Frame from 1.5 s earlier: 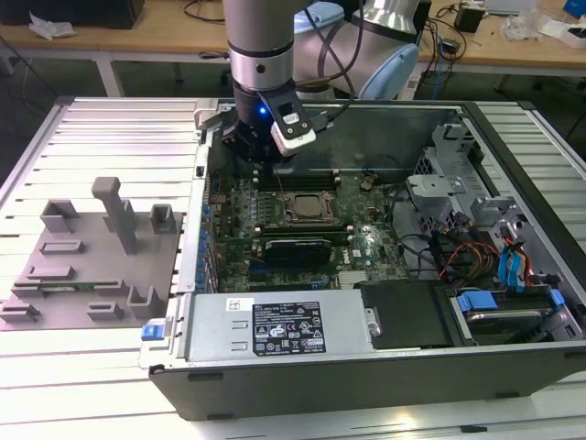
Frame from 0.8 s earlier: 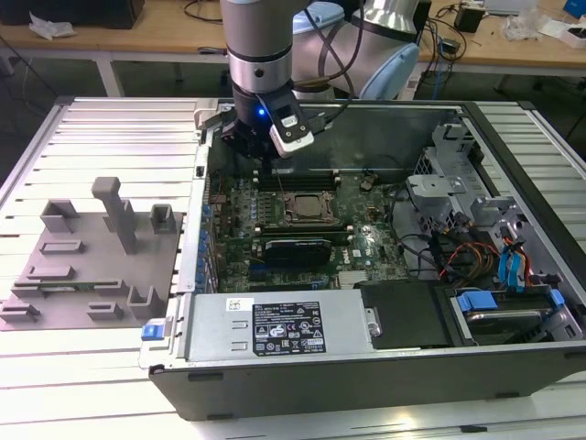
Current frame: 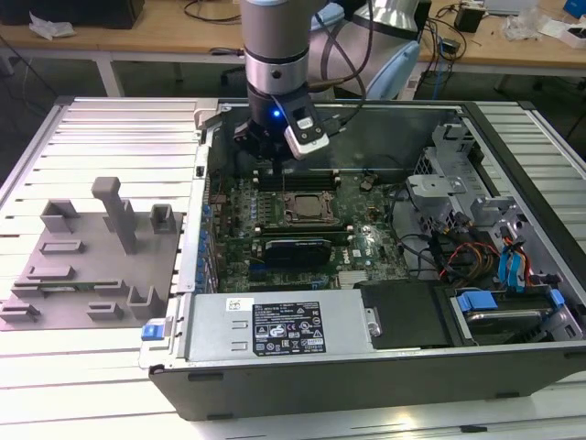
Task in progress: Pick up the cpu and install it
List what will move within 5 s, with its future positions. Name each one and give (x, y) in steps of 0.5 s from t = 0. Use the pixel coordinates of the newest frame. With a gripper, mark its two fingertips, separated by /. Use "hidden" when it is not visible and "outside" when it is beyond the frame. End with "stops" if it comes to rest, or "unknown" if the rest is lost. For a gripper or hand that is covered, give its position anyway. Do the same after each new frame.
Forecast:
metal CPU socket lever: (283, 181) (290, 182) (296, 183) (303, 184) stops
gripper: (278, 173)/(277, 173) (286, 174)/(285, 174) (292, 175)/(292, 175) (299, 176)/(298, 176) (309, 178)/(308, 178) (311, 179)/(311, 179) (311, 181)/(311, 181) stops

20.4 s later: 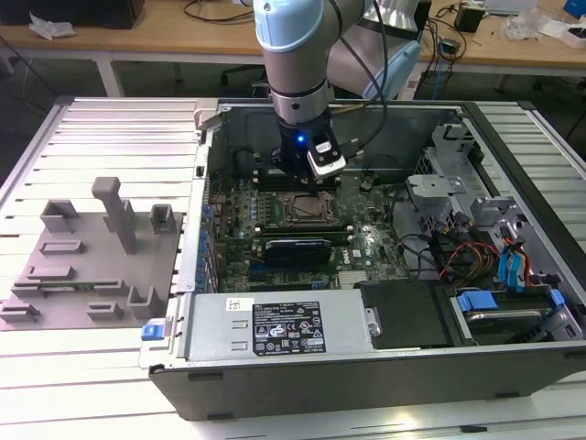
gripper: (314, 192)/(314, 192) (314, 191)/(314, 191) (314, 190)/(314, 190) (315, 187)/(314, 187) (314, 192)/(313, 192) (313, 192)/(313, 192) (314, 190)/(313, 190) (314, 192)/(314, 192) (314, 196)/(314, 196) (313, 201)/(313, 201) (308, 205)/(308, 204)

